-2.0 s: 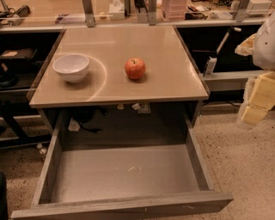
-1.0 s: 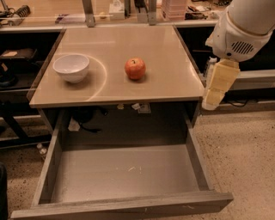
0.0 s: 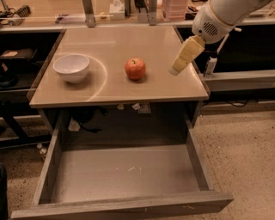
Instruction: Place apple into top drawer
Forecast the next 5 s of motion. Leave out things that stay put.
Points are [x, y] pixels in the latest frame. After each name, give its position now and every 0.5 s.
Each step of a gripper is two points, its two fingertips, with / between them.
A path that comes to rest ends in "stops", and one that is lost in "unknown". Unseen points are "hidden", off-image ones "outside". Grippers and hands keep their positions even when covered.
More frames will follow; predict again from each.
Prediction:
robot gripper with yellow fingers: [173, 73]/[174, 65] [172, 73]/[174, 66] [157, 73]/[160, 65] [140, 73]/[143, 65] [131, 73]/[135, 65] [126, 74]/[129, 65] [124, 76]/[127, 66] [126, 79]/[129, 67] [125, 81]/[128, 68] stops

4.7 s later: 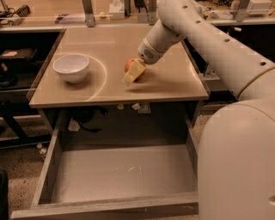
red apple: [135, 69] [134, 70] [133, 71] [133, 71] [139, 73] [148, 81] [155, 94] [159, 103] [154, 112] [139, 127] [119, 140]
robot gripper with yellow fingers: [126, 84]/[129, 70] [127, 81]/[129, 70] [127, 80]/[129, 70] [127, 80]/[129, 70] [133, 83]/[135, 72] [140, 90]/[142, 79] [144, 104]/[147, 92] [148, 113]/[150, 101] [142, 122]/[145, 109] [127, 136]/[130, 124] [109, 150]/[112, 138]

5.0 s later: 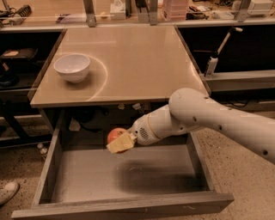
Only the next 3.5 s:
red apple: [119, 140] [115, 145] [110, 151] [106, 156] [101, 162] stops
robot gripper with yellow fingers: [109, 150]/[112, 138] [105, 154]/[108, 143] [100, 159]/[103, 148] [95, 163]/[98, 153] [90, 168]/[93, 158] stops

